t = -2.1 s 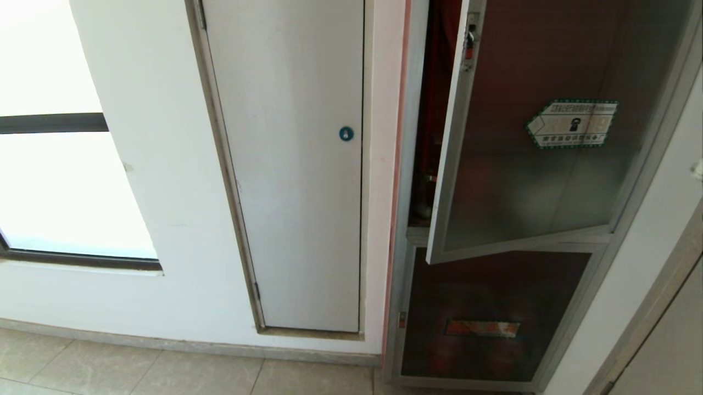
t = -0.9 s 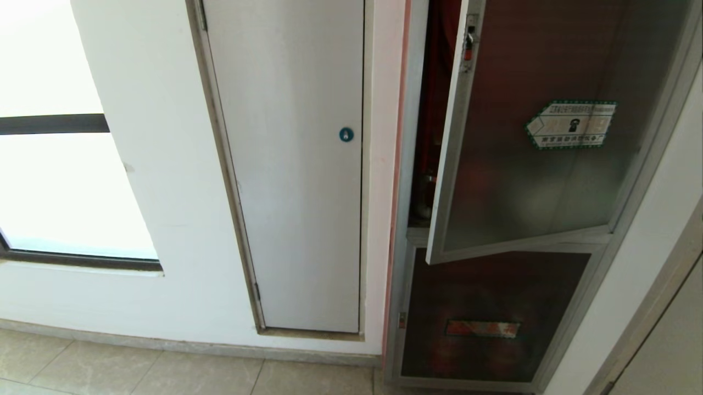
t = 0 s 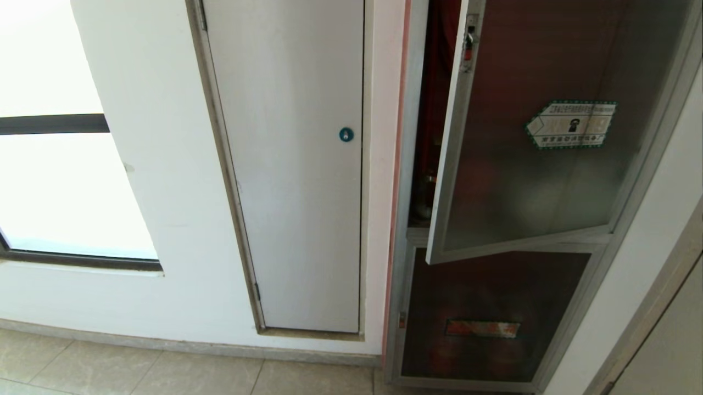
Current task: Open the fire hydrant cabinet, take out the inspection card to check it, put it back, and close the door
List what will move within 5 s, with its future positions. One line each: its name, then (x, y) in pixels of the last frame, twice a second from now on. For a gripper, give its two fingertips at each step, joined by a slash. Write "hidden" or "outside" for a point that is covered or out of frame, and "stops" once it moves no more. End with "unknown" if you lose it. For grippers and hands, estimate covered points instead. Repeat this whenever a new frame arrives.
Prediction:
metal-framed frosted glass cabinet door: (558, 119) (558, 119) (558, 119) (558, 119) (558, 119) (558, 119) (558, 119) (558, 119) (558, 119) (565, 121) (581, 133)

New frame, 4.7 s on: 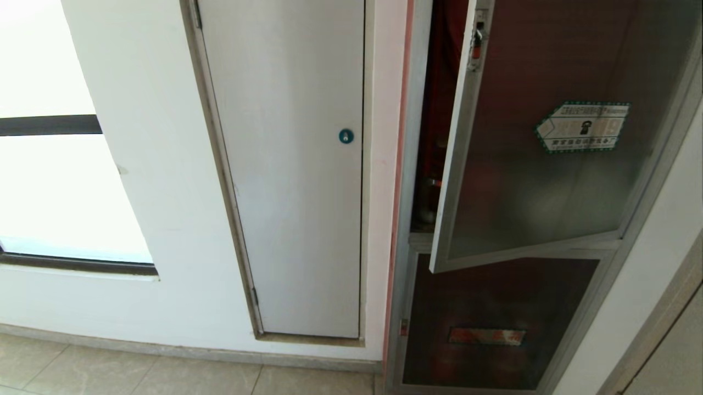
metal-framed frosted glass cabinet door: (568, 122) (587, 139) (610, 188) (635, 245) (665, 337) (683, 369) stops

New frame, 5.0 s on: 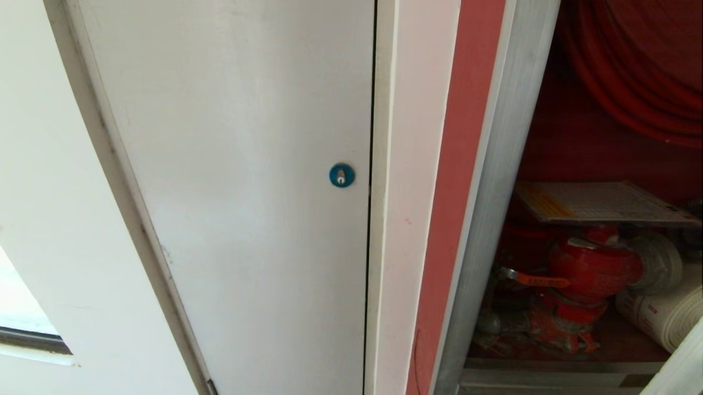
metal-framed frosted glass cabinet door: (684, 371) (684, 371) (684, 371) (678, 365) (647, 289) (619, 222) (610, 209) (603, 201) stops
black gripper with white tips: outside outside outside outside outside (613, 220)/(610, 229) (561, 208)/(560, 217) (536, 197)/(534, 205) (539, 193)/(537, 200) (595, 185)/(592, 194) outside

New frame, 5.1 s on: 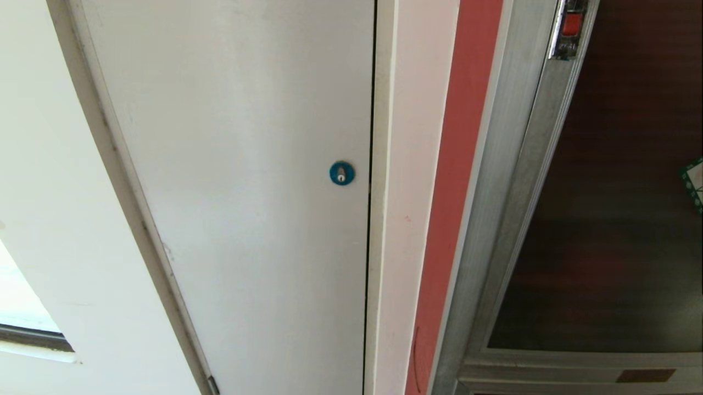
black gripper with white tips: outside outside outside outside outside outside outside outside (574, 0)/(573, 5) (569, 4)/(567, 12) (564, 8)/(562, 17)

